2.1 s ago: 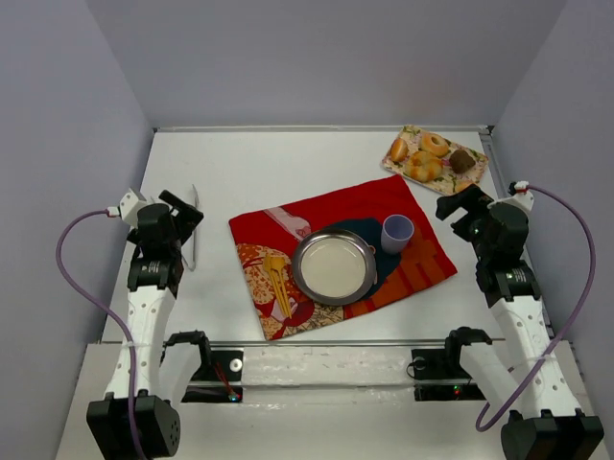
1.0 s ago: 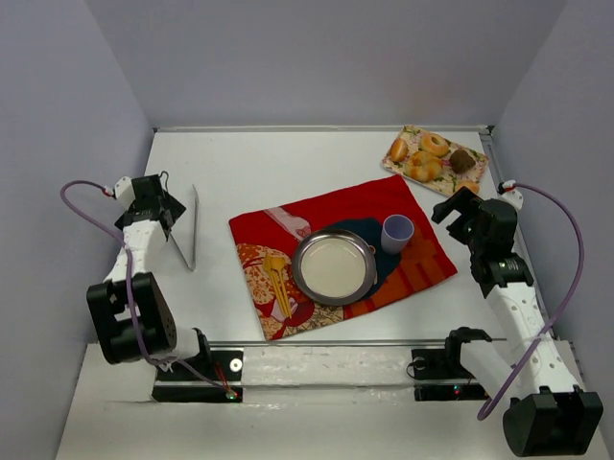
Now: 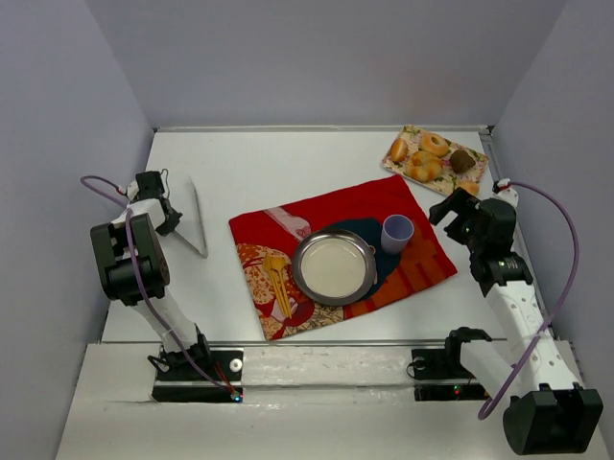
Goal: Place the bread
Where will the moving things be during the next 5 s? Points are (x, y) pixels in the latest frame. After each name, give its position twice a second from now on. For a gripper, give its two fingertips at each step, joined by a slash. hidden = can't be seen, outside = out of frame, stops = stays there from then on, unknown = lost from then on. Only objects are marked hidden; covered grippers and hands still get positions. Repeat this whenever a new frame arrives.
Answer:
metal tongs: (186, 218) (212, 165) (265, 190) (264, 200) (263, 202) (265, 192) (264, 189) (278, 168) (362, 135) (447, 157) (471, 191)
robot's left gripper: (172, 228)/(172, 228) (202, 171)/(202, 171) (267, 187)/(267, 187) (276, 207)/(276, 207) (274, 202)/(274, 202) (275, 196)/(275, 196) (271, 196)/(274, 201) (261, 187)/(279, 201) (226, 193)/(252, 188) (221, 207)/(249, 192) (212, 204)/(239, 189)
robot's right gripper: (432, 207)/(459, 223) (410, 208)/(434, 210) (343, 274)/(340, 236) (293, 281)/(282, 242) (274, 265)/(264, 233) (266, 251)/(259, 229) (262, 242)/(260, 234) (281, 210)/(280, 202) (342, 156)/(349, 151) (439, 178)/(453, 182) (457, 208)/(475, 215)

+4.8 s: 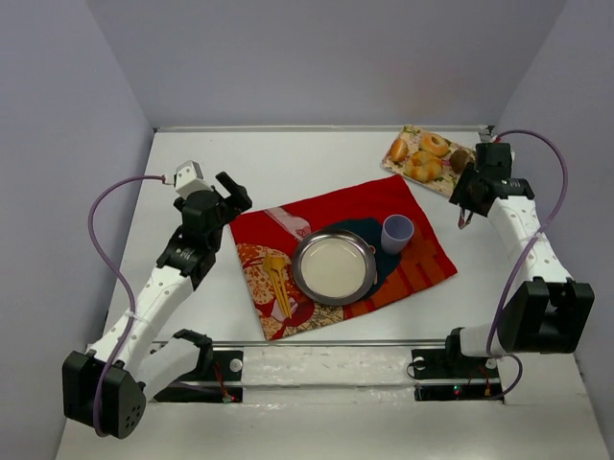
metal tongs: (472, 188) (470, 197) (466, 201) (464, 201) (470, 190) (388, 181) (339, 246) (354, 271) (353, 264) (376, 209) (482, 196)
small round bread roll: hidden hidden hidden hidden hidden (353, 149) (316, 219) (336, 248) (337, 255) stops
robot's right gripper: (458, 201)/(474, 207) (456, 212)/(475, 221) (448, 217)/(467, 224) (452, 215)/(465, 221) (456, 209)/(468, 213) (398, 186)/(409, 186) (345, 270)/(354, 266) (356, 293)/(371, 288) (356, 283)/(372, 278) (360, 231)/(373, 229) (468, 203)/(477, 208)

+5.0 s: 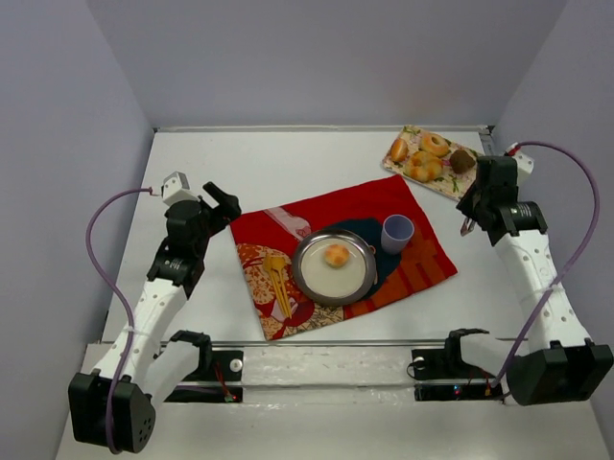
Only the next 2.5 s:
metal tongs: (482, 196) (487, 199) (492, 219) (489, 226) stops
robot's right gripper: (468, 203)/(477, 208) (475, 210)/(484, 215) (477, 236)/(489, 244) (472, 238)/(499, 256) (475, 187)/(506, 205) (465, 190)/(493, 205)

